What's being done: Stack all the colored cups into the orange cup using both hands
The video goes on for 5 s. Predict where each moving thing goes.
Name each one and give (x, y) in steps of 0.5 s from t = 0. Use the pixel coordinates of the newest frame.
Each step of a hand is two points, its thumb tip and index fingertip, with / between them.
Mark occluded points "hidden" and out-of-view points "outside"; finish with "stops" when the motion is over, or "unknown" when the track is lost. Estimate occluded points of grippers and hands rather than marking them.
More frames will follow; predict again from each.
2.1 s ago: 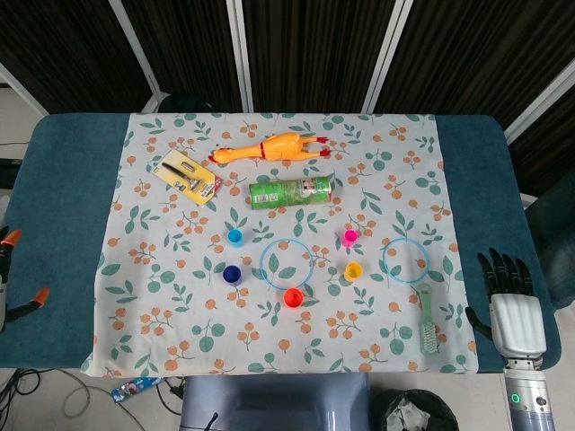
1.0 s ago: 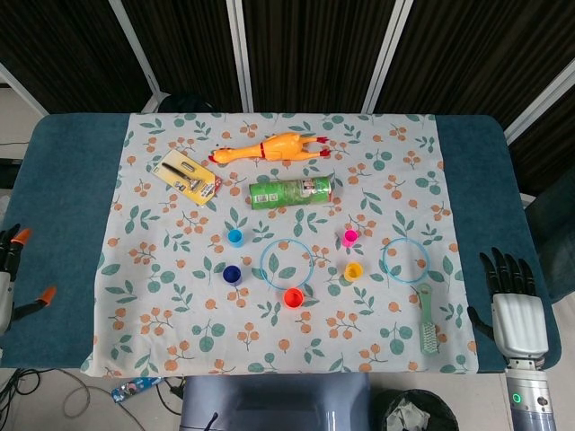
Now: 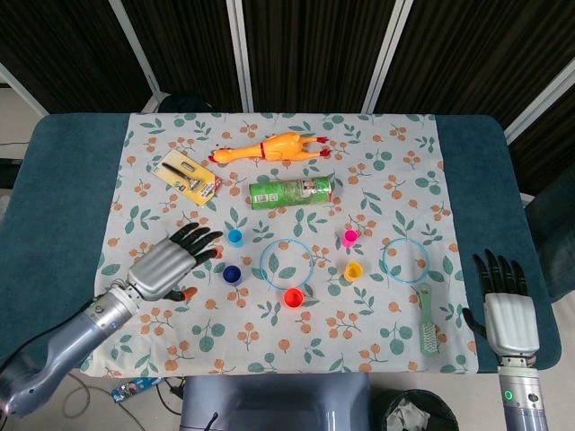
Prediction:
dark blue cup: (233, 276) (233, 276) (233, 276) (233, 276) (233, 276) (233, 276) (241, 272) (261, 274) (284, 286) (292, 295) (293, 297)
left robot hand: (196, 290)/(221, 251) (221, 291)/(250, 260) (222, 288)/(247, 260) (221, 285)/(242, 257) (223, 285)/(242, 260) (224, 284)/(241, 262) (233, 280)/(249, 259) (253, 281)/(270, 260) (275, 293)/(293, 272) (282, 302)/(305, 277) (270, 298)/(301, 257)

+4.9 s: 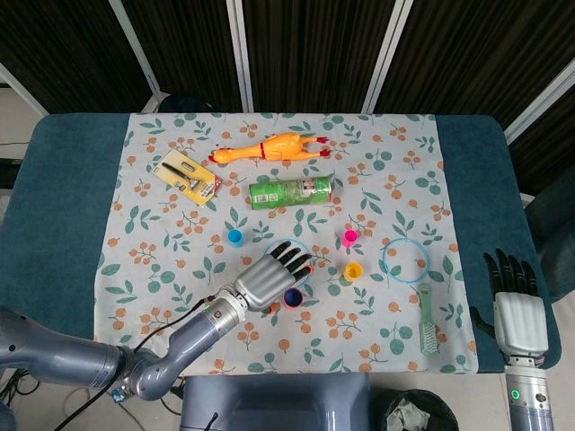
yellow cup: (353, 271) (353, 271) (353, 271) (353, 271) (353, 271) (353, 272) (353, 272) (348, 274) (329, 289) (305, 300) (299, 294)
left robot hand: (279, 305)/(312, 268) (234, 267)/(260, 212) (141, 259)/(141, 198) (115, 264)/(111, 202) (103, 265)/(96, 204) (104, 264)/(97, 203) (104, 264)/(97, 202) (103, 263)/(95, 202) (100, 262)/(91, 201) stops
right robot hand: (472, 307)/(485, 254) (469, 307)/(481, 254) (435, 293)/(438, 237) (378, 275)/(372, 233) (361, 287)/(354, 256) (357, 283)/(354, 259) (355, 282)/(355, 263) (351, 283)/(350, 263) (334, 299)/(330, 279) (311, 310)/(307, 289) (304, 304)/(300, 284)

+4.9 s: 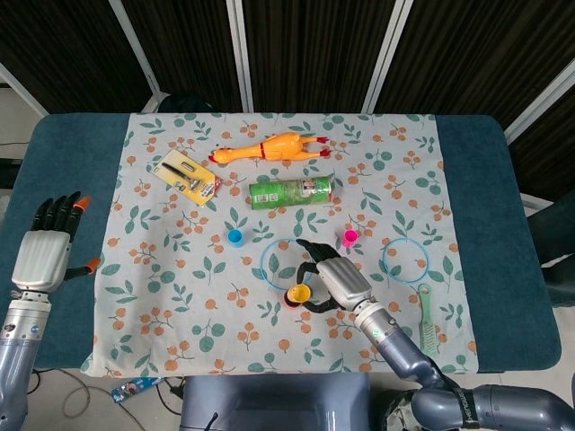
left robot hand: (99, 260)/(89, 198) (98, 259)/(88, 198) (98, 259)/(89, 198) (114, 259)/(111, 198) (155, 260)/(166, 203) (194, 258)/(209, 213) (213, 252)/(226, 216) (226, 249)/(236, 218) (233, 249)/(243, 222) stops
right robot hand: (304, 304)/(300, 283) (306, 307)/(301, 287) (306, 311)/(295, 276) (325, 303)/(312, 251) (393, 295)/(389, 243) (445, 311)/(454, 257) (450, 310)/(461, 256) (447, 311)/(460, 257) (447, 311)/(460, 257) (450, 309)/(464, 256) (450, 308)/(465, 255)

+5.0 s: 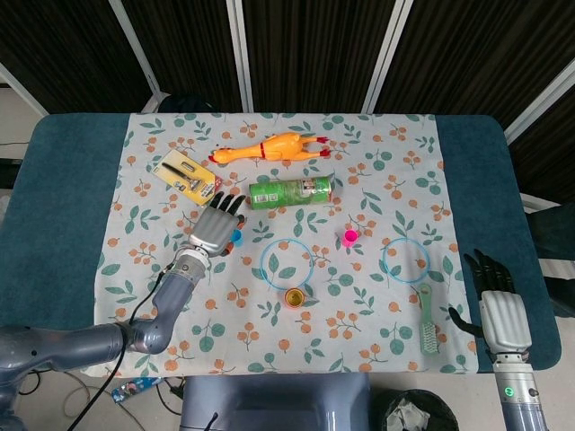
light blue cup: (234, 237) (251, 242) (271, 259) (290, 286) (292, 291) (293, 294) stops
left robot hand: (233, 244)/(241, 224) (247, 249)/(257, 228) (266, 267)/(278, 245) (285, 293)/(298, 273) (287, 298)/(301, 279) (288, 300)/(302, 281) (283, 299)/(309, 268) (248, 269)/(274, 226) (176, 250)/(185, 201) (117, 246)/(114, 194) (105, 247)/(102, 195)
right robot hand: (450, 308)/(465, 255) (451, 307)/(467, 254) (452, 307)/(469, 254) (455, 307)/(472, 253) (456, 306)/(473, 253) (456, 306)/(473, 253) (457, 305)/(475, 252) (456, 302)/(472, 249) (417, 281)/(421, 227) (368, 270)/(363, 228) (353, 256)/(349, 227)

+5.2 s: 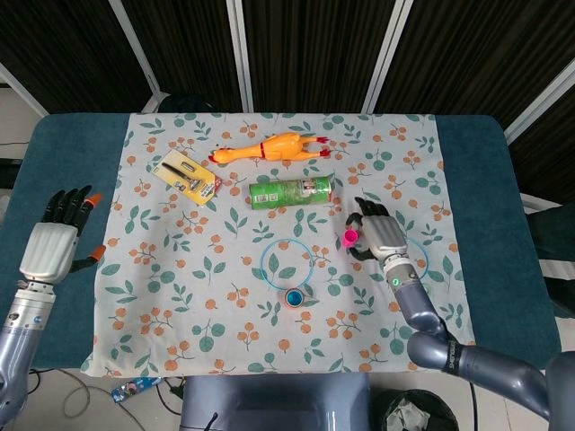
pink cup: (349, 238) (349, 238) (350, 237) (349, 236) (337, 251) (331, 277) (317, 290) (306, 295) (302, 296) stops
right robot hand: (350, 249)/(348, 224) (350, 246)/(347, 227) (351, 244)/(349, 228) (350, 243)/(348, 227) (341, 260)/(336, 242) (335, 287)/(329, 268) (322, 300)/(315, 281) (311, 305)/(304, 286) (307, 306)/(301, 287) stops

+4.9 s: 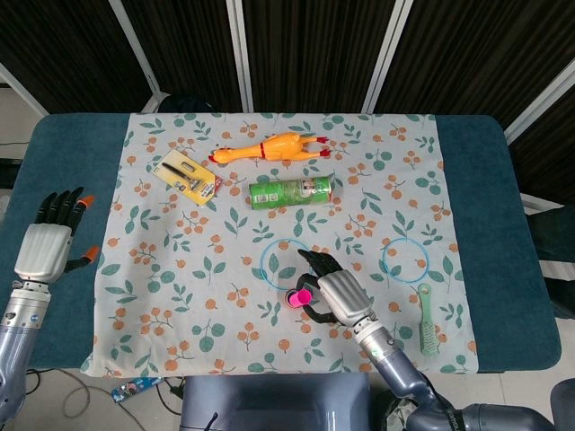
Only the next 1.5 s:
left robot hand: (97, 246)/(93, 197) (96, 246)/(92, 196) (94, 247)/(88, 196) (88, 249)/(79, 198)
right robot hand: (305, 306)/(299, 288) (305, 307)/(291, 272) (328, 290)/(316, 246) (392, 256)/(388, 207)

